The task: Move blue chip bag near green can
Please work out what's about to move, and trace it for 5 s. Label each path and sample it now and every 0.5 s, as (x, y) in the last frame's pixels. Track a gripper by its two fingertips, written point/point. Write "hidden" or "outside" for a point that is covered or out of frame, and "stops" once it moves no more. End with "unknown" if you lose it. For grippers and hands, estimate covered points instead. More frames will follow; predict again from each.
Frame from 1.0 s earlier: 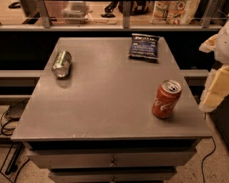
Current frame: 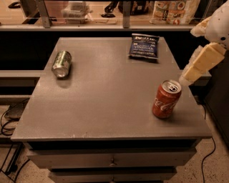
robot gripper: (182, 83)/(192, 32) (177, 78)/(189, 30) (165, 67)/(181, 24) (153, 57)/(175, 20) (152, 58)/(179, 24) (150, 56)/(179, 30) (150, 54)/(177, 31) (139, 54)/(166, 34) (132, 53)/(157, 36) (129, 53)/(153, 37) (130, 50)/(148, 37)

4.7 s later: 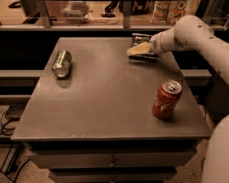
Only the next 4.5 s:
blue chip bag: (144, 46) (142, 44) (139, 42) (136, 39) (132, 34) (119, 42) (101, 50) (89, 56) (89, 65) (92, 71)
robot gripper: (128, 53)/(151, 38) (131, 49)/(146, 37) (134, 45)/(142, 37) (134, 40)/(138, 35) (131, 35)/(134, 30) (118, 43)/(121, 38) (100, 52)/(103, 46) (89, 58)/(92, 51) (85, 66)/(93, 50) (83, 73)/(96, 47)

